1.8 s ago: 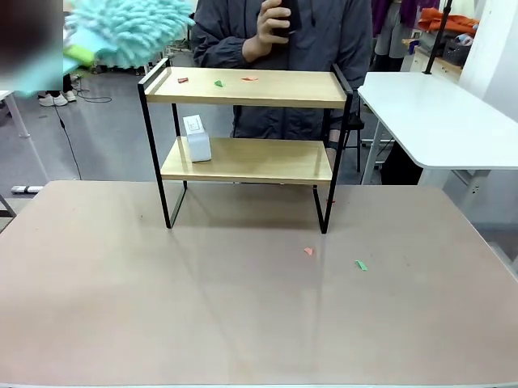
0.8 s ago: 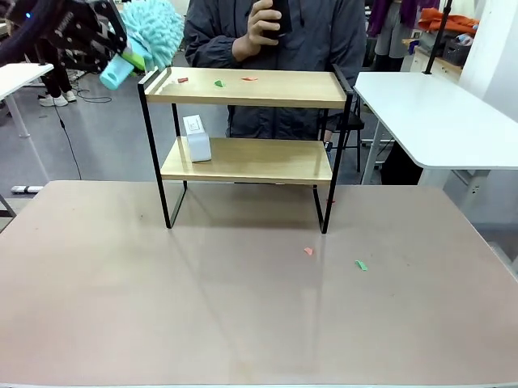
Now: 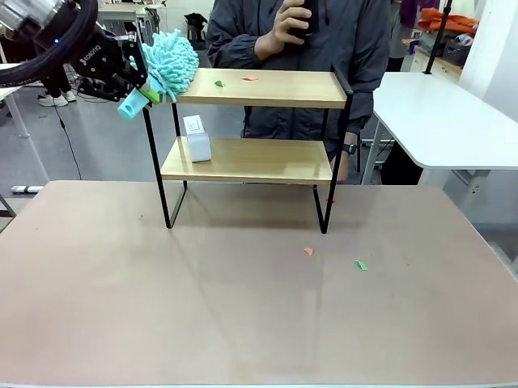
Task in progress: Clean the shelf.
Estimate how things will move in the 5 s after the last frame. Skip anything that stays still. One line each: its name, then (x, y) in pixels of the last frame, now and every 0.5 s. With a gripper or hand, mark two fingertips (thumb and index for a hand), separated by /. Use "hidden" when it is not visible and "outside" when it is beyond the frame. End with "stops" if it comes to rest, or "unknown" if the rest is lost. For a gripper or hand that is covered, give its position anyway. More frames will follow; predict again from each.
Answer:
turquoise microfiber duster: (162, 71) (189, 75) (220, 81) (217, 104) (202, 94) (156, 39) (42, 26) (18, 122) (19, 148) (19, 147) (18, 42)
black cylindrical cup: (301, 11) (308, 12) (311, 13) (311, 14) (313, 14) (313, 12) (288, 26) (260, 47) (254, 52) stops
green paper scrap: (219, 83) (227, 85) (258, 94) (260, 237) (259, 273) stops
orange paper scrap: (250, 78) (250, 78) (273, 82) hidden hidden (408, 239) stops
hand on the left: (295, 6)/(304, 1) (304, 7)/(312, 2) (307, 7)/(315, 2) (307, 8)/(315, 3) (309, 8)/(316, 3) (308, 6)/(314, 1) (302, 28)/(278, 12) (280, 54)/(241, 33) (267, 115)/(251, 120) outside outside
robot's left gripper: (158, 101)/(154, 104) (182, 105)/(178, 108) (207, 110)/(202, 114) (179, 122)/(176, 126) (140, 113)/(139, 118) (59, 49)/(62, 57) outside outside outside outside outside

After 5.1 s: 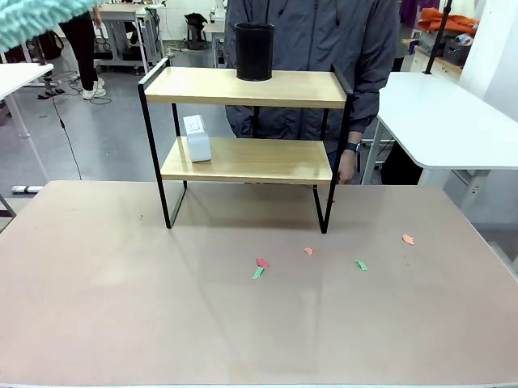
turquoise microfiber duster: (18, 16) (112, 108) (121, 121) (191, 213) (183, 194) (183, 192) (188, 203) (192, 207) (192, 207) (193, 208) (197, 211)
robot's left gripper: outside outside outside (39, 210)/(46, 216) (38, 195)/(45, 202) (48, 182)/(55, 189) (46, 189)/(53, 196) (55, 188)/(61, 194) (53, 187)/(59, 194) (53, 187)/(60, 194) (54, 181)/(69, 198)
robot's right gripper: outside outside outside (389, 174)/(406, 144) (340, 209)/(352, 182) (302, 233)/(308, 201) (297, 232)/(300, 199) (292, 238)/(294, 221) (291, 246)/(292, 234) (291, 245)/(291, 240) (291, 247)/(292, 241)

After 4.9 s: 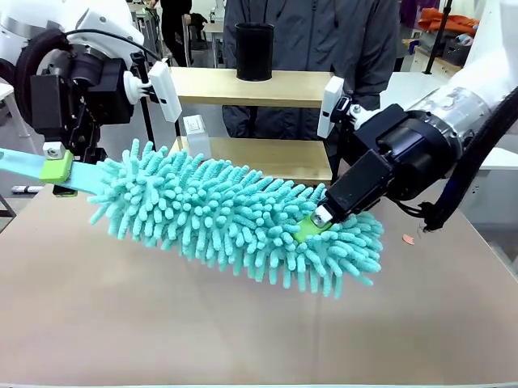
turquoise microfiber duster: (195, 210) (204, 217) (263, 181) (425, 32) (482, 36) (474, 131) (471, 143) (468, 148) (463, 139) (436, 116) (377, 74)
hand on the right: outside outside (340, 176)/(342, 188) (339, 177)/(342, 188) (339, 178)/(344, 188) (355, 143)/(360, 160) (404, 124)/(397, 139) (431, 111)/(418, 124) (425, 103)/(411, 117) (402, 93)/(389, 106) (355, 80)/(346, 89)
robot's left gripper: (48, 174)/(72, 200) (48, 151)/(86, 196) (42, 74)/(77, 125) (33, 66)/(59, 111) (39, 89)/(57, 131) stops
robot's right gripper: (291, 247)/(292, 241) (292, 247)/(293, 241) (354, 218)/(359, 210) (489, 72)/(502, 59) outside (511, 161)/(516, 153) (507, 176)/(512, 167) (506, 175)/(510, 167) (502, 188)/outside outside (466, 182)/(494, 128)

